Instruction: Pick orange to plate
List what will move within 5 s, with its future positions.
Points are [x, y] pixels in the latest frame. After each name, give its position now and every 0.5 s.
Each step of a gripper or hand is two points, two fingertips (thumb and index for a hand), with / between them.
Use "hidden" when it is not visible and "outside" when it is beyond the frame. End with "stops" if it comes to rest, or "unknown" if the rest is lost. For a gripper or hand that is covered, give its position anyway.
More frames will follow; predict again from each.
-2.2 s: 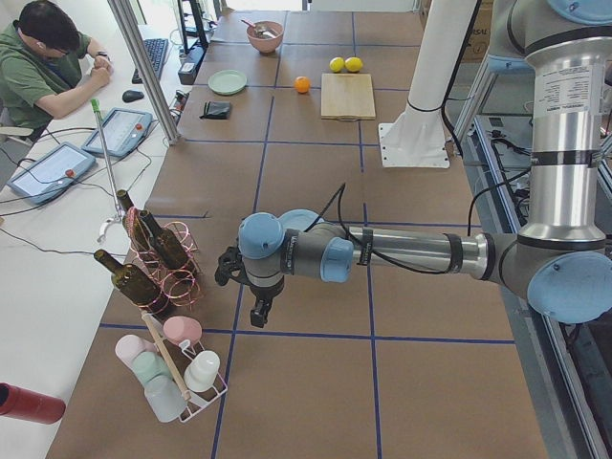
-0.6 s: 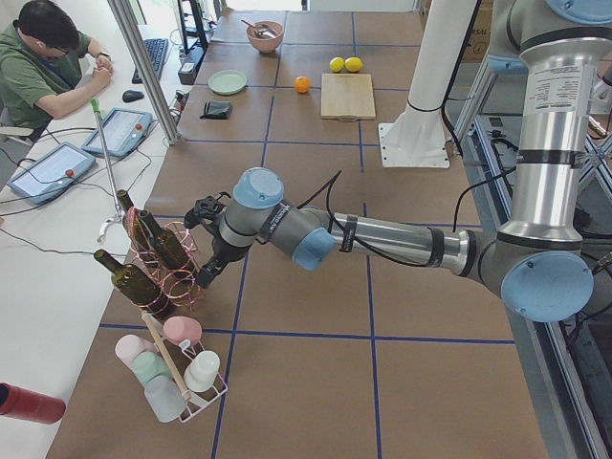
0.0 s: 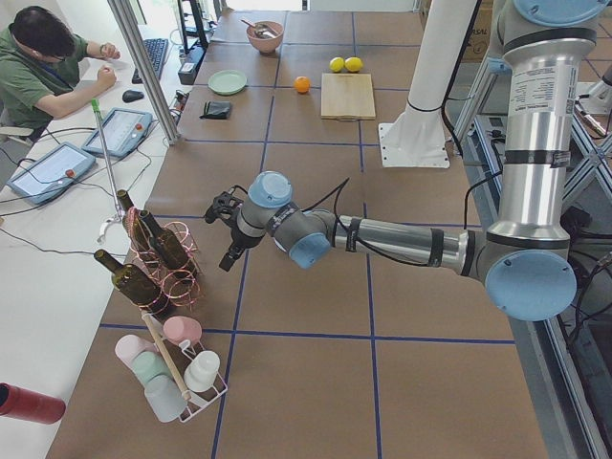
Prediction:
light blue plate: [299, 232] [299, 232] [299, 232] [299, 232] [297, 231] [292, 228] [287, 211] [283, 181] [278, 140] [289, 139] [300, 139]
human hand on the right: [109, 55]/[118, 56] [91, 54]/[98, 53] [93, 58]/[100, 60] [98, 64]/[106, 68] [101, 67]/[109, 73] stops
robot's left gripper: [226, 267]/[243, 243] [261, 251]/[265, 234] [278, 259]/[279, 244] [286, 261]/[287, 247] [291, 255]/[291, 246] [291, 251]/[291, 250] [290, 233]/[290, 232] [277, 197]/[277, 197] [283, 155]/[283, 155] [298, 148]/[298, 147] [300, 154]/[300, 153]

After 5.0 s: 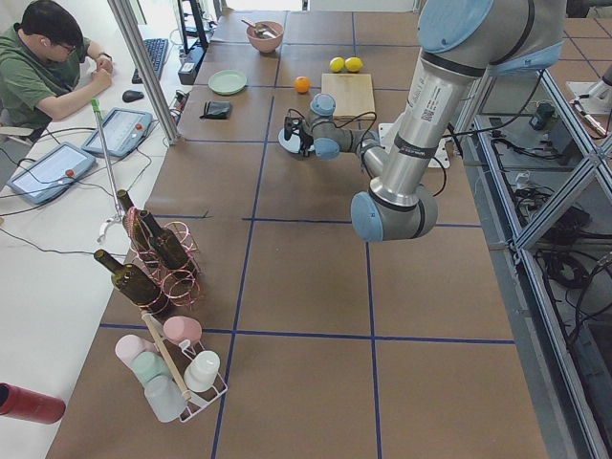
robot's left gripper: [300, 154]/[300, 153] [301, 157]/[302, 147] [285, 159]/[291, 140] [235, 189]/[250, 172] [195, 271]/[218, 247] [234, 327]/[250, 294] [254, 323]/[267, 288] stops
robot's right gripper: [305, 11]/[301, 4] [305, 11]/[301, 4] [302, 10]/[297, 3] [297, 23]/[293, 17] [294, 50]/[291, 43] [302, 71]/[299, 62] [309, 85]/[306, 75] [308, 90]/[305, 80] [306, 93]/[303, 82] [304, 93]/[301, 82] [299, 94]/[297, 85]

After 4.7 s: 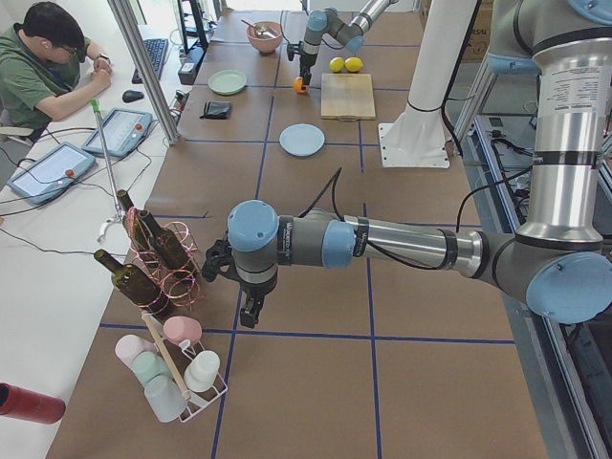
orange: [301, 84] [299, 97] [296, 110] [296, 120] [299, 128] [301, 135] stops
robot's right gripper: [303, 93]/[300, 83] [294, 96]/[292, 87] [294, 112]/[295, 102] [298, 134]/[300, 123] [302, 140]/[304, 128] [301, 142]/[303, 131] [299, 142]/[302, 129] [282, 115]/[284, 103] [270, 67]/[268, 55] [281, 34]/[277, 22] [304, 10]/outside

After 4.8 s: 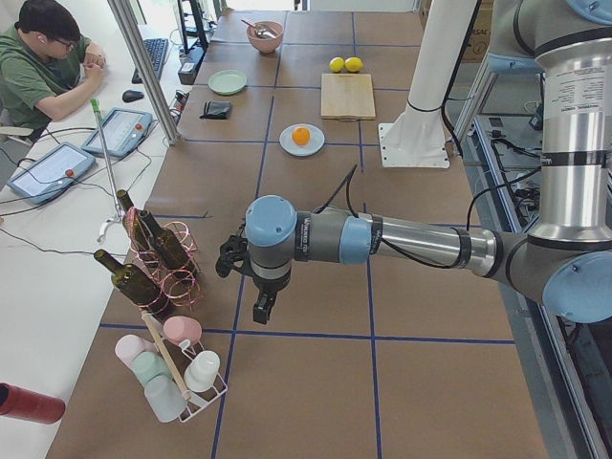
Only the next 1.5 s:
robot's right gripper: [296, 14]/[292, 4] [313, 8]/outside stops

